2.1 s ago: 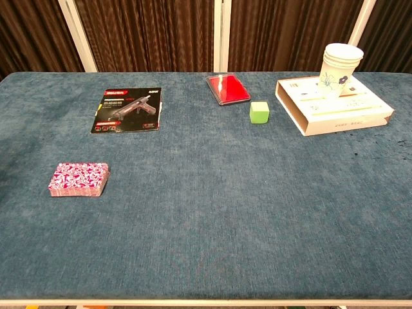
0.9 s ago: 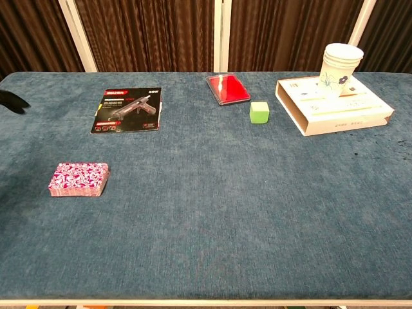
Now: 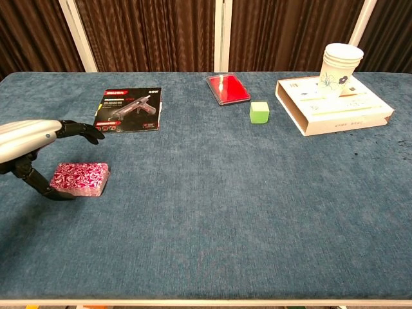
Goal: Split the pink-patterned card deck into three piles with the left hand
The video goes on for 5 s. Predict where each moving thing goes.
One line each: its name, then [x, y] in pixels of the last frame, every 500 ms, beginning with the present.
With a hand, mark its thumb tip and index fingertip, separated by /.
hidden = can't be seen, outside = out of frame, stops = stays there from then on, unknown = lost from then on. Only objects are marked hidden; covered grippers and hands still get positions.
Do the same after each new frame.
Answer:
pink-patterned card packet: [79, 176] [79, 176] [79, 176] [79, 176] [80, 176] [80, 176] [80, 175] [80, 172] [71, 155] [65, 140] [69, 143]
left hand: [75, 198]/[104, 138] [75, 199]/[102, 143] [72, 197]/[98, 142] [74, 196]/[101, 142] [77, 196]/[102, 144] [79, 193]/[103, 144] [80, 192]/[103, 144] [81, 189]/[102, 140] [71, 169]/[91, 125] [68, 153]/[83, 112] [70, 152]/[85, 111]

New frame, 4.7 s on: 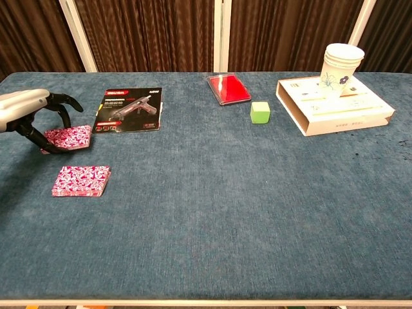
pink-patterned card packet: [80, 180] [80, 180] [80, 180] [80, 180] [81, 180] [82, 178] [82, 178] [82, 178] [81, 176] [82, 173] [54, 159]
left hand: [69, 151]/[82, 111] [71, 153]/[86, 111] [72, 181]/[94, 136] [75, 190]/[96, 143] [77, 195]/[98, 148] [79, 196]/[99, 149] [80, 194]/[100, 147] [80, 193]/[100, 147] [81, 191]/[100, 146] [81, 188]/[100, 143] [53, 174]/[71, 128]

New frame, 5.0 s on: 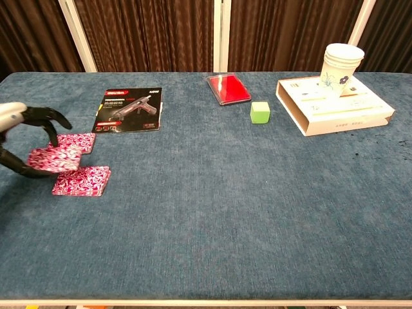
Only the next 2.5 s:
pink-patterned card packet: [54, 159] [14, 163] [12, 174] [18, 177] stops
left hand: [53, 174]/[71, 128] [11, 178]/[27, 132] [8, 187]/[25, 143] [1, 171]/[22, 112] outside outside

